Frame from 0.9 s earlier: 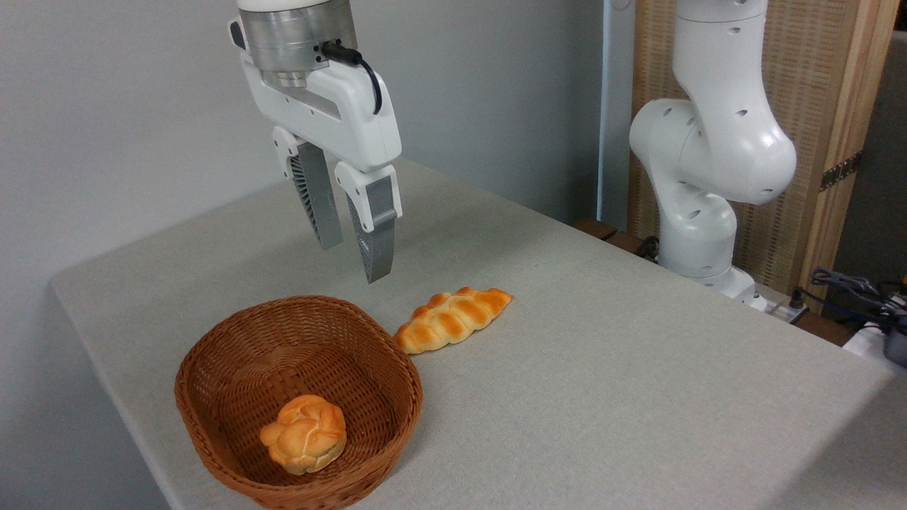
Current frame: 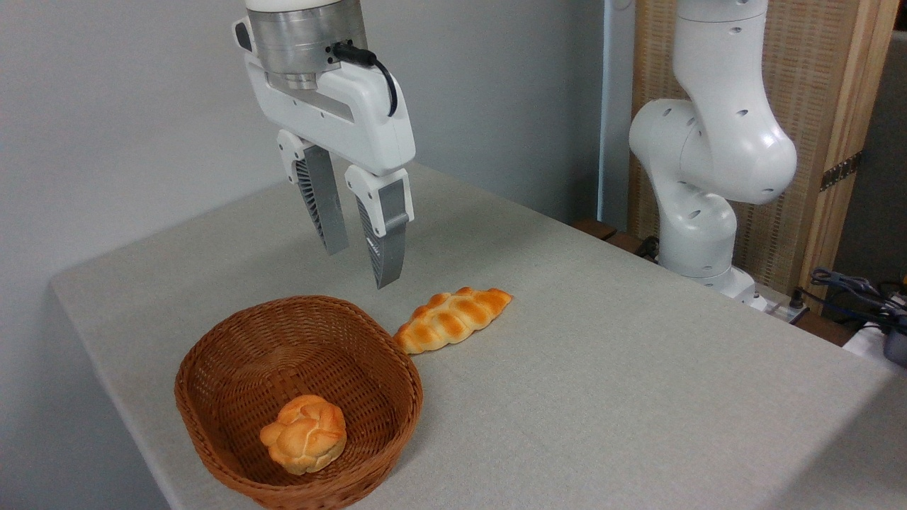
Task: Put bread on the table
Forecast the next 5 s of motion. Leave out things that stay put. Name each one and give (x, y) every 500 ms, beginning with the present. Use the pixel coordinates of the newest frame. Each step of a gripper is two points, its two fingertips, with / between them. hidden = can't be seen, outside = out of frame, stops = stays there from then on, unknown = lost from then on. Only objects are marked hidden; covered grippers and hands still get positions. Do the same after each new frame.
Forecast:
round bread roll: (303, 433) (303, 433) (303, 433) (305, 431) (312, 419) (310, 406) (306, 406) (346, 377) (397, 341) (449, 305) (475, 305)
robot gripper: (337, 251)/(387, 285) (326, 301)/(377, 340) (310, 358)/(359, 401) (294, 403)/(336, 448) (287, 404)/(332, 449) (284, 401)/(328, 448) (288, 407)/(323, 441) (331, 377)/(359, 405) (383, 338)/(406, 362) (436, 300)/(453, 319) (459, 301)/(474, 322)

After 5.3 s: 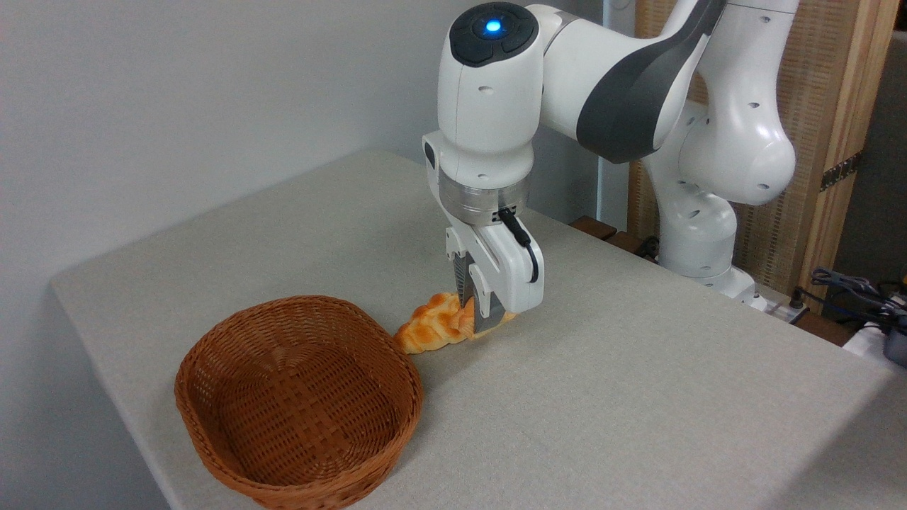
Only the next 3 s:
round bread roll: (486, 310) (512, 367) stops
robot gripper: (469, 307)/(483, 330) (486, 307)/(513, 363) (463, 261)/(500, 316) (363, 235)/(410, 278) (346, 230)/(391, 264) stops

